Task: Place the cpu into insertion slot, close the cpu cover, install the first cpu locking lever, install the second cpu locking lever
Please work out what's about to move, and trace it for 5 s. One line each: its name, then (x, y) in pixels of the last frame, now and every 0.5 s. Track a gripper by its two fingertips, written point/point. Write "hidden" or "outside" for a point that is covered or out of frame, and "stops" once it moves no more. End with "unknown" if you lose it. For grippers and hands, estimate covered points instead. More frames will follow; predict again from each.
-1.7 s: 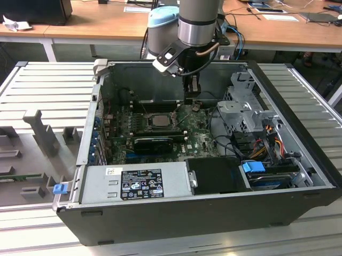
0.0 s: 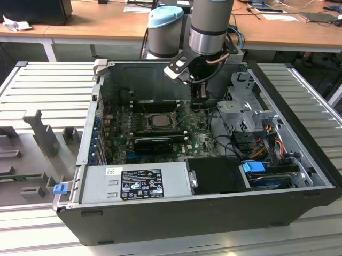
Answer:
metal CPU socket cover: (177, 113) (177, 113) (176, 113) (176, 113) (175, 113) (174, 113) (172, 113) (166, 116) (162, 119) stops
metal CPU locking lever: (183, 119) (183, 119) (182, 118) (181, 118) (180, 118) (178, 117) (175, 117) (168, 120) (162, 123) stops
gripper: (194, 110)/(194, 109) (192, 110)/(192, 109) (191, 110)/(191, 109) (190, 110)/(190, 110) (188, 110)/(188, 110) (186, 110)/(186, 110) (183, 110)/(183, 110) (181, 110)/(181, 110) (179, 110)/(179, 110) (177, 110)/(177, 110) (174, 114)/(174, 114)

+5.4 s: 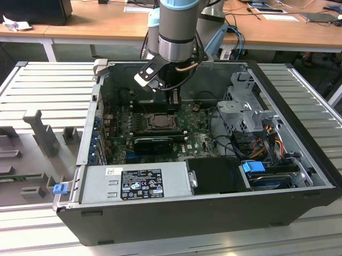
gripper: (169, 115)/(169, 115) (165, 117)/(165, 117) (163, 118)/(163, 117) (161, 118)/(161, 118) (160, 118)/(160, 117) (161, 113)/(161, 113) (161, 106)/(161, 106) stops

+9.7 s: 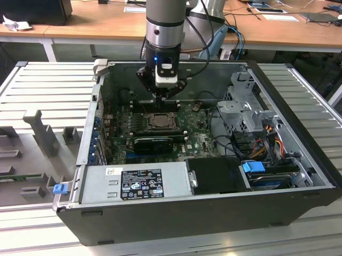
gripper: (160, 107)/(160, 106) (160, 107)/(160, 107) (161, 107)/(161, 107) (161, 107)/(160, 107) (160, 107)/(160, 107) (155, 107)/(154, 107) (150, 107)/(150, 107) (142, 108)/(142, 108) (136, 108)/(136, 108) (134, 106)/(134, 106) (134, 104)/(134, 104)

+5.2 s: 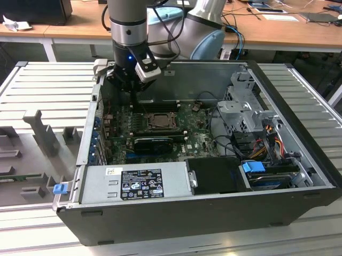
metal CPU locking lever: (142, 106) (143, 105) (144, 105) (144, 105) (146, 105) (151, 106) (158, 109) stops
gripper: (134, 102)/(134, 102) (135, 101)/(135, 101) (137, 101)/(137, 101) (138, 101)/(138, 101) (141, 101)/(140, 101) (144, 101)/(143, 101) (152, 101)/(152, 101) (156, 100)/(156, 100) (158, 103)/(158, 103) stops

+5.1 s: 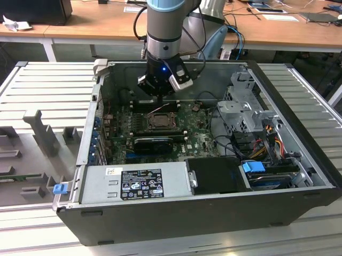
gripper: (160, 105)/(159, 105) (161, 105)/(161, 105) (163, 106)/(163, 106) (165, 108)/(165, 108) (165, 109)/(165, 109) (165, 110)/(165, 110) (166, 110)/(165, 111) stops

